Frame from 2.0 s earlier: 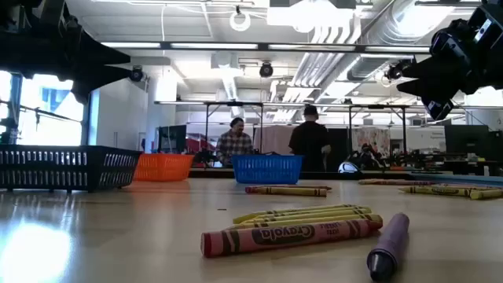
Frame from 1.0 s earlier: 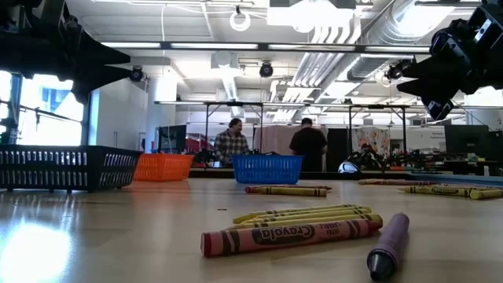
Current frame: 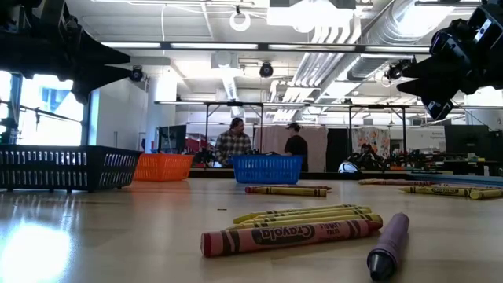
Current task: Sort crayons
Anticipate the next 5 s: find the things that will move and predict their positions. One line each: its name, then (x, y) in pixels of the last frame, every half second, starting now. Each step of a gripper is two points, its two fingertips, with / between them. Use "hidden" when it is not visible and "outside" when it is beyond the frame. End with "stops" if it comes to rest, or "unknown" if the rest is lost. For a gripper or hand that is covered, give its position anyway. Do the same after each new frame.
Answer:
robot's right gripper: (403, 79)/(398, 89) (403, 79)/(398, 89) (403, 79)/(398, 90) (403, 79)/(398, 90) (400, 80)/(395, 90) (391, 84)/(390, 92) (388, 88)/(389, 95) (388, 92)/(390, 97) (388, 91)/(390, 97) (386, 60)/(386, 70) (415, 107)/(419, 109)

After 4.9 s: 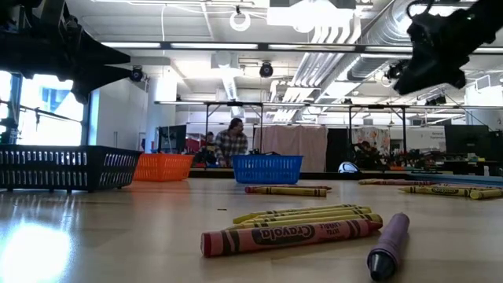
red crayon: (462, 187) (462, 187) (462, 187) (462, 187) (462, 187) (462, 187) (462, 187) (416, 169) (369, 150) (300, 137) hidden
robot's right gripper: (400, 96)/(404, 99) (445, 134)/(449, 134) (444, 146)/(450, 145) (447, 165)/(453, 162) (442, 170)/(449, 167) (471, 194)/(480, 192) (464, 194)/(468, 193) (462, 192)/(463, 192) (382, 156)/(383, 156) (286, 127)/(286, 127) (273, 139)/(276, 141)

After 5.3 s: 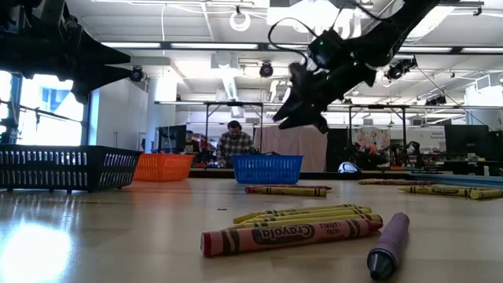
red crayon: (299, 188) (299, 188) (299, 188) (299, 188) (306, 188) (307, 178) (285, 140) (266, 129) hidden hidden hidden
red crayon: (273, 189) (273, 189) (273, 189) (273, 189) (264, 188) (251, 187) (230, 184) (216, 182) (211, 182) (206, 181) (204, 181)
robot's right gripper: (277, 119)/(281, 126) (383, 141)/(390, 145) (340, 173)/(340, 175) (309, 181)/(308, 182) (307, 195)/(305, 195) (326, 195)/(326, 195) (267, 120)/(267, 120) (268, 140)/(269, 140) (254, 126)/(258, 127) (231, 111)/(234, 112) (203, 136)/(205, 136)

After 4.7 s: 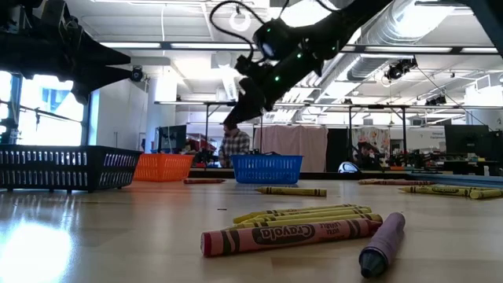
red crayon: (204, 181) (204, 181) (204, 181) (204, 181) (204, 181) (205, 181) (211, 127) (266, 130) hidden hidden hidden
robot's right gripper: (224, 125)/(227, 125) (205, 150)/(207, 150) (203, 167)/(203, 166) (197, 175)/(198, 174) (196, 183)/(197, 183) (189, 180)/(189, 180) (207, 122)/(207, 122) (255, 135)/(255, 135) (264, 165)/(264, 166) (260, 163)/(261, 165) (288, 100)/(289, 104)

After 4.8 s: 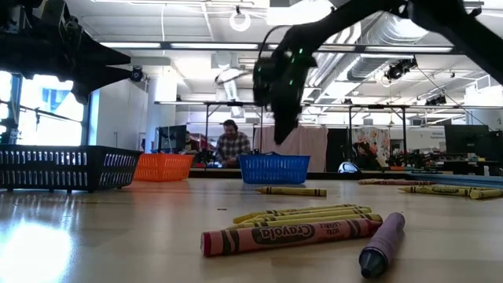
yellow crayon: (292, 191) (292, 191) (292, 191) (292, 191) (292, 191) (292, 191) (293, 189) (294, 187) (281, 134) (267, 76) (261, 50)
robot's right gripper: (278, 134)/(279, 137) (305, 73)/(305, 78) (319, 136)/(316, 138) (283, 154)/(285, 154) (275, 163)/(279, 165) (280, 185)/(283, 185) (283, 194)/(286, 193) (278, 195)/(278, 195) (270, 129)/(270, 129) (257, 58)/(257, 58) (252, 47)/(252, 47)

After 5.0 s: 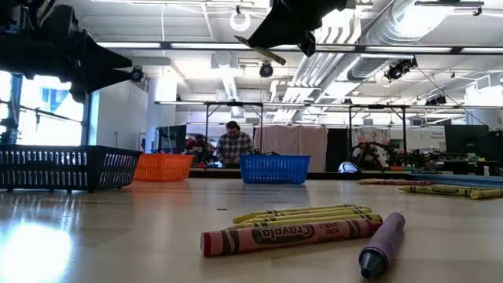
yellow crayon: (261, 50) (249, 38) (239, 29) (237, 30) (234, 21) (232, 9) (227, 4) (219, 2) (219, 1) hidden hidden
robot's left gripper: (133, 75)/(134, 64) (135, 58)/(132, 43) (154, 32)/(149, 14) (204, 13)/outside (219, 20)/(219, 6) (220, 13)/outside (220, 3)/outside (220, 1)/outside outside outside (237, 0)/outside
robot's right gripper: (252, 47)/(252, 47) (246, 38)/(246, 38) (231, 24)/(231, 25) (232, 26)/(232, 27) (229, 19)/(229, 19) outside outside outside outside outside outside

